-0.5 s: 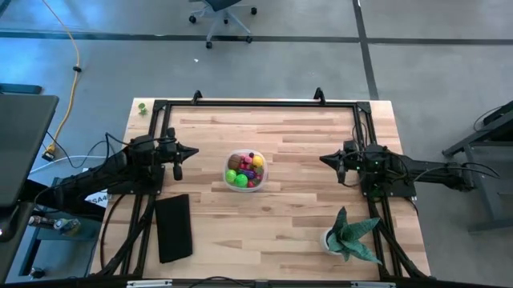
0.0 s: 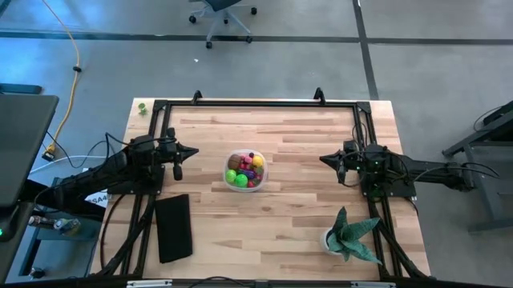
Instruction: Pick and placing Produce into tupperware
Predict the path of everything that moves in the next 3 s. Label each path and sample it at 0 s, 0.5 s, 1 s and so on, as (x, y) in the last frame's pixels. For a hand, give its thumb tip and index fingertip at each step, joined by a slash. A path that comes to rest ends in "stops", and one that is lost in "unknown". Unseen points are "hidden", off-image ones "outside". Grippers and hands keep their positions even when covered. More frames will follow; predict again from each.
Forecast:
human hand: outside outside (0, 226)/(2, 217) (0, 225)/(2, 216) (0, 224)/(4, 215) (0, 225)/(13, 215) (0, 225)/(12, 215)

